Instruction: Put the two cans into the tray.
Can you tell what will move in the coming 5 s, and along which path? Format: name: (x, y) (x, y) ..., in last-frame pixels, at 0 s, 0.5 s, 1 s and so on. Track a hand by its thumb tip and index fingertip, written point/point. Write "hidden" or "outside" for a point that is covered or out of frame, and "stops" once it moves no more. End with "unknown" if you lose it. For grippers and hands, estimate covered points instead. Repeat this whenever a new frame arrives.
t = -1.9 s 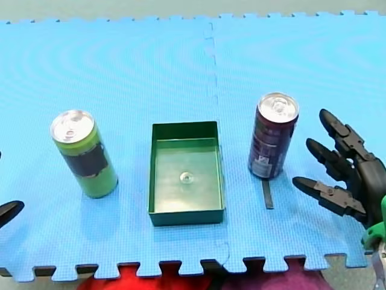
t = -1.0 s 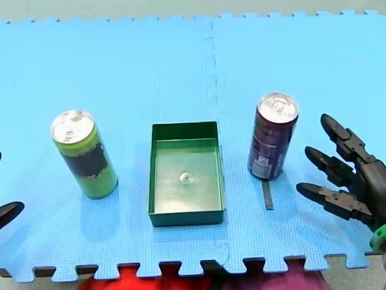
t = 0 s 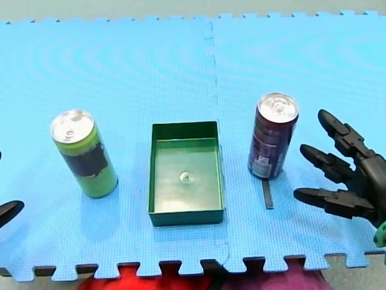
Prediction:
left robot hand: (22, 204)/(0, 129) (22, 203)/(0, 129) (22, 204)/(0, 129) (20, 203)/(0, 129) (17, 202)/(0, 128) (12, 202)/(0, 128) (8, 202)/(0, 128) (5, 201)/(0, 127) (3, 201)/(0, 126) (2, 200)/(0, 126) (0, 199)/(0, 125)
right robot hand: (296, 193)/(320, 111) (289, 187)/(315, 105) (285, 185)/(312, 101) (283, 180)/(310, 98) (280, 176)/(308, 94) (279, 172)/(306, 91) (278, 169)/(306, 89) (278, 166)/(306, 87) (275, 165)/(304, 87) (271, 165)/(299, 87) (267, 163)/(294, 84)

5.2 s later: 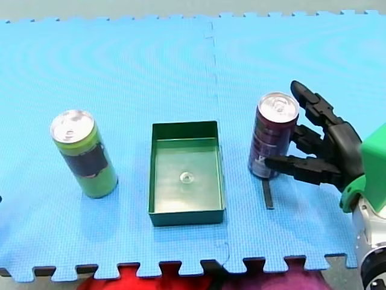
purple can: (273, 135) (273, 135) (271, 135) (270, 135) (270, 135) (282, 126) (279, 119) (276, 113) (268, 103) (256, 97) (239, 89)
left robot hand: (0, 198)/(0, 124) outside outside outside outside outside outside outside (1, 198)/(0, 124) (7, 196)/(0, 123) (13, 196)/(0, 122)
right robot hand: (266, 161)/(293, 83) (263, 160)/(289, 82) (258, 159)/(285, 82) (256, 158)/(282, 80) (256, 155)/(268, 89) (262, 143)/(285, 83) (259, 133)/(286, 75) (255, 123)/(286, 67) (247, 112)/(279, 57) (236, 107)/(267, 50) (219, 102)/(247, 40)

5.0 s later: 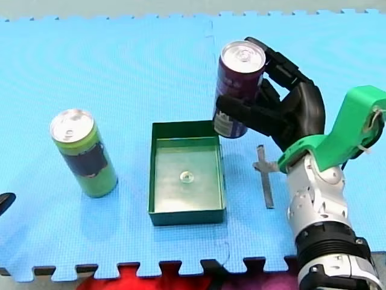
purple can: (238, 89) (231, 83) (217, 80) (204, 82) (198, 86) (195, 99) (194, 105) (193, 109) (193, 112) (194, 117) (193, 118)
right robot hand: (218, 101)/(246, 39) (210, 97)/(238, 33) (197, 95)/(224, 29) (184, 97)/(210, 30) (179, 101)/(203, 34) (176, 114)/(199, 49) (176, 119)/(197, 55) (175, 123)/(196, 60) (175, 127)/(197, 63) (177, 131)/(198, 68) (176, 133)/(197, 69)

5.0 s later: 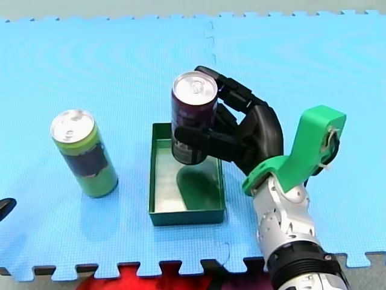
purple can: (193, 117) (195, 123) (197, 129) (197, 133) (196, 130) (196, 124) (196, 121) (199, 125) (201, 129) (200, 130) (198, 130)
right robot hand: (176, 132)/(197, 68) (178, 138)/(199, 75) (180, 143)/(201, 82) (179, 147)/(201, 86) (179, 144)/(200, 83) (179, 139)/(199, 78) (179, 136)/(198, 75) (182, 139)/(203, 80) (184, 141)/(207, 83) (183, 142)/(206, 85) (182, 143)/(203, 84)

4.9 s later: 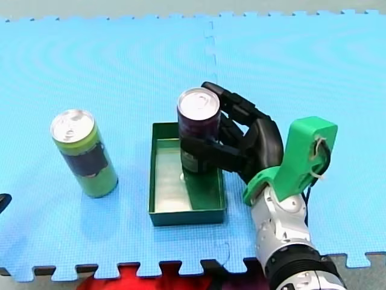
purple can: (198, 130) (196, 131) (193, 133) (190, 134) (187, 134) (183, 135) (181, 136) (176, 139) stops
left robot hand: (10, 196)/(0, 123) (9, 196)/(0, 122) (8, 195)/(0, 122) (6, 195)/(0, 121) (3, 194)/(0, 120) (2, 193)/(0, 120) (2, 193)/(0, 120) (1, 195)/(0, 121) (0, 195)/(0, 121) outside outside
right robot hand: (182, 143)/(203, 85) (179, 143)/(202, 83) (176, 143)/(202, 81) (173, 141)/(204, 78) (172, 140)/(202, 76) (171, 139)/(199, 74) (169, 138)/(196, 74) (164, 149)/(194, 75) (167, 152)/(201, 74) (168, 155)/(202, 73) (189, 147)/(221, 66)

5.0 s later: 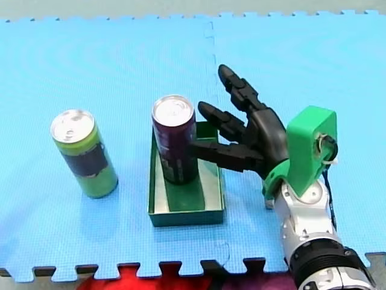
left robot hand: outside outside outside outside outside outside outside (59, 184)/(23, 115) (61, 193)/(30, 121) (62, 199)/(29, 123) (63, 198)/(28, 122)
right robot hand: (189, 147)/(221, 66) (198, 144)/(232, 62) (216, 146)/(250, 63) (250, 156)/(283, 73) (283, 160)/(323, 79) (288, 165)/(329, 86) (281, 166)/(318, 86) (274, 167)/(308, 86) stops

